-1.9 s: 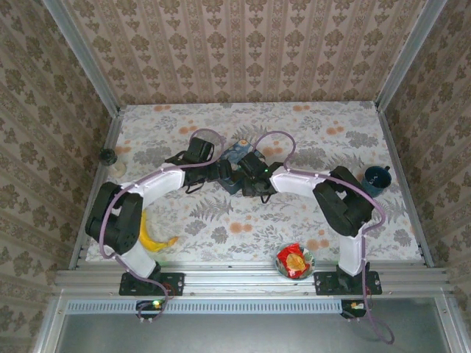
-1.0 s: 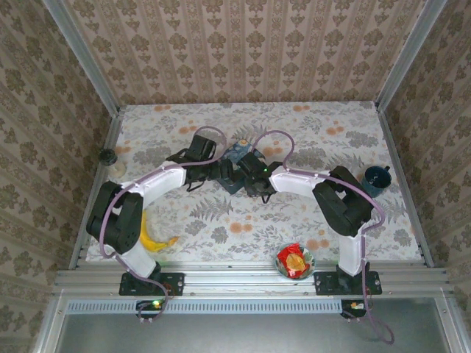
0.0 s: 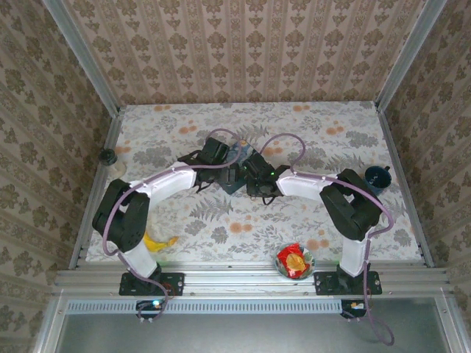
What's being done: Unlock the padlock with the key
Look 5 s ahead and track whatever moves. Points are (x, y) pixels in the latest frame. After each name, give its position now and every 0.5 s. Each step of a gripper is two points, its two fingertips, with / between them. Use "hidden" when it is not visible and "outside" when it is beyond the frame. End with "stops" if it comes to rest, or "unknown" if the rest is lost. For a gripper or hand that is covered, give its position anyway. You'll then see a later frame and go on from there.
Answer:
robot's left gripper: (208, 172)/(232, 173) (208, 172)/(232, 173) (210, 172)/(232, 173) (213, 173)/(233, 174) (213, 174)/(234, 174) (213, 175)/(234, 175) (212, 176)/(233, 175) (212, 177)/(232, 176) (212, 178)/(230, 177) (213, 176)/(225, 175) (202, 172)/(218, 170)
robot's right gripper: (253, 188)/(260, 189) (252, 188)/(258, 189) (254, 190)/(260, 191) (258, 195)/(264, 196) (259, 193)/(264, 195) (259, 192)/(265, 194) (260, 190)/(265, 193) (260, 185)/(265, 188) (259, 181)/(264, 184) (262, 180)/(267, 183) (272, 189)/(277, 191)

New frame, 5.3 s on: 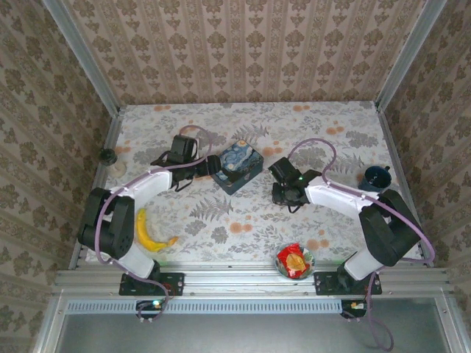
blue Starry Night tin box: (238, 167) (238, 167) (242, 166) (246, 165) stops
robot's left gripper: (199, 168)/(217, 164) (204, 172)/(222, 166) (218, 159)/(231, 152) (225, 144)/(237, 137) (212, 146)/(228, 136) (192, 152)/(210, 141) (179, 161)/(197, 149) (167, 164)/(187, 153) (146, 177)/(170, 167) (133, 180)/(159, 172) (128, 173)/(155, 169)
robot's right gripper: (279, 197)/(285, 198) (285, 196)/(292, 196) (285, 195)/(292, 195) (286, 196)/(293, 196) (293, 198)/(299, 198) (294, 193)/(300, 193) (290, 189)/(297, 189) (291, 185)/(304, 185) (310, 175)/(339, 179) (333, 177)/(362, 185) (333, 172)/(363, 179)

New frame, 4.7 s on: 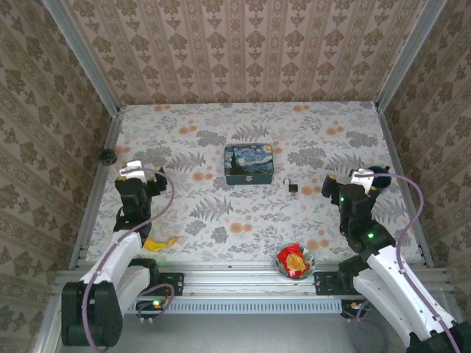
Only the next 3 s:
robot's left gripper: (128, 175)/(156, 168) (133, 170)/(160, 168) (146, 171)/(171, 172) (150, 164)/(174, 167) stops
robot's right gripper: (334, 176)/(364, 185) (332, 173)/(362, 179) (333, 174)/(362, 180) (332, 174)/(360, 180) (323, 165)/(349, 168) (316, 161)/(341, 161) (313, 163)/(338, 162)

